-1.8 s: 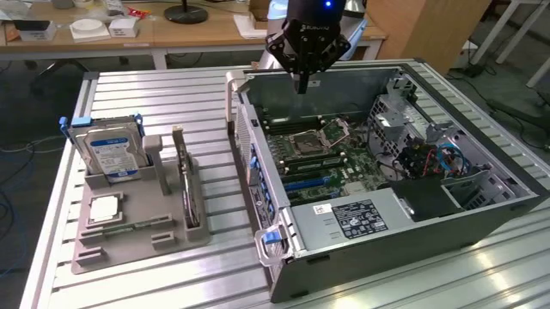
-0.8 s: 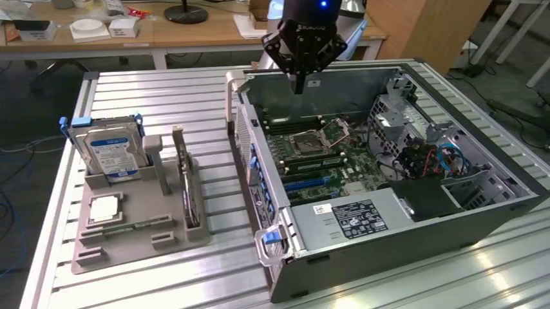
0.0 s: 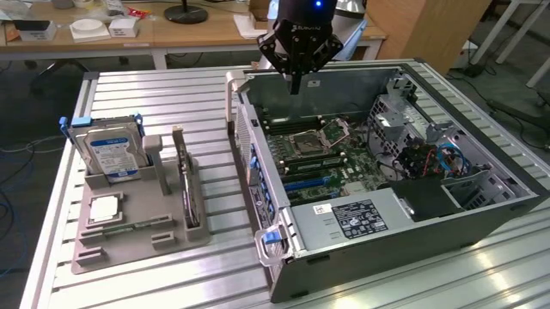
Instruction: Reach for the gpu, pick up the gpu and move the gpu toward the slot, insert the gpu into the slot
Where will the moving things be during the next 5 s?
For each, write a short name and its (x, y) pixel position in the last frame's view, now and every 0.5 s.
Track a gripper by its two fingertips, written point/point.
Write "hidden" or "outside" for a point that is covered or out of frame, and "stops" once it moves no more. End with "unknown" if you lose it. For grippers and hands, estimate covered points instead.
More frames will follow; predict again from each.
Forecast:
gripper: (292, 94)/(292, 94) (290, 94)/(290, 94) (289, 94)/(289, 94) (287, 94)/(287, 94) (285, 94)/(285, 94) (283, 94)/(283, 94) (281, 94)/(281, 94) (279, 95)/(279, 95) (278, 95)/(278, 95) stops

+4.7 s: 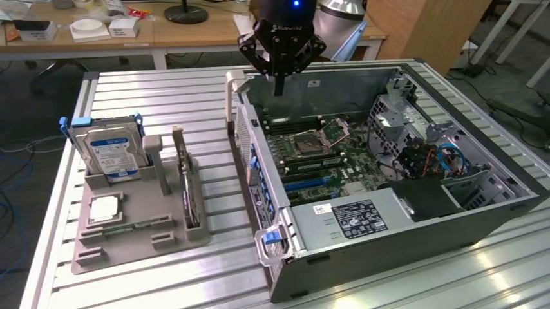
gripper: (276, 95)/(275, 95) (274, 95)/(274, 95) (272, 96)/(272, 96) (270, 96)/(270, 96) (268, 96)/(268, 96) (267, 96)/(266, 96) (265, 97)/(265, 97) (263, 97)/(263, 97) (261, 97)/(261, 97) stops

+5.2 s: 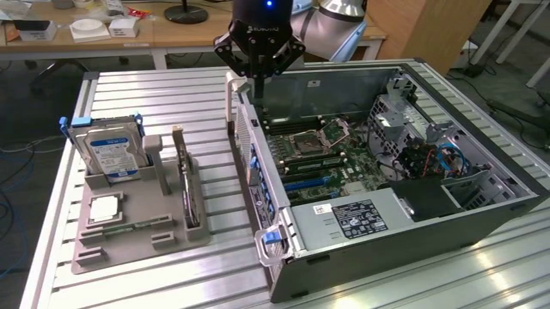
gripper: (256, 98)/(256, 98) (254, 98)/(254, 98) (252, 98)/(252, 98) (250, 99)/(250, 99) (248, 99)/(248, 99) (246, 99)/(246, 99) (244, 100)/(244, 100) (241, 100)/(241, 100) (237, 100)/(237, 100) (233, 101)/(233, 101) (229, 101)/(229, 101)

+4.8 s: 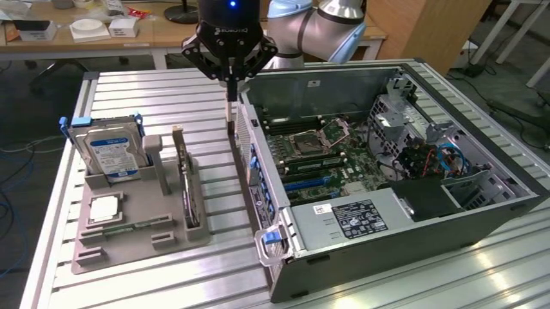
gripper: (231, 101)/(230, 101) (227, 102)/(227, 102) (223, 102)/(223, 102) (220, 103)/(220, 103) (217, 103)/(216, 103) (213, 103)/(213, 103) (210, 104)/(209, 104) (206, 104)/(206, 104) (203, 105)/(202, 105) (199, 105)/(199, 105) (195, 106)/(195, 106)

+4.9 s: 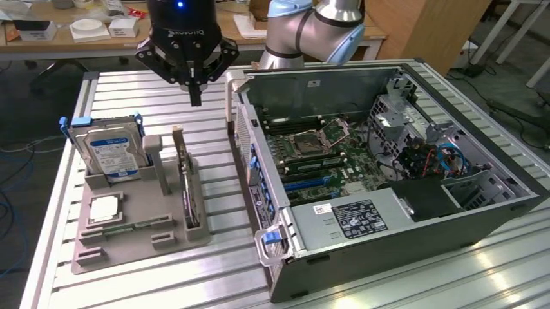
gripper: (196, 106)/(196, 106) (193, 106)/(193, 106) (189, 107)/(189, 107) (186, 107)/(185, 107) (182, 108)/(182, 108) (179, 108)/(179, 108) (176, 109)/(175, 109) (172, 109)/(172, 109) (169, 110)/(169, 110) (166, 110)/(166, 110) (165, 110)/(165, 110)

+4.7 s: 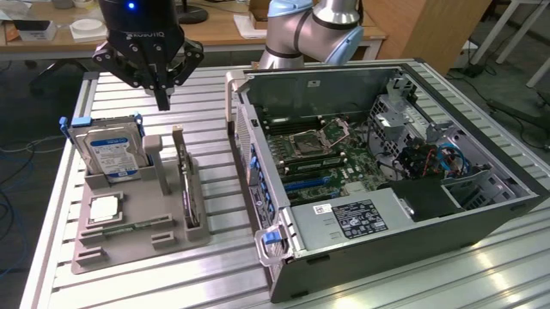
gripper: (165, 110)/(165, 110) (165, 110)/(165, 110) (165, 110)/(165, 110) (165, 110)/(164, 110) (171, 110)/(158, 111) (177, 110)/(151, 112) (178, 120)/(152, 122) (179, 122)/(152, 125) (179, 125)/(153, 127) (180, 127)/(153, 129) (180, 129)/(154, 131)

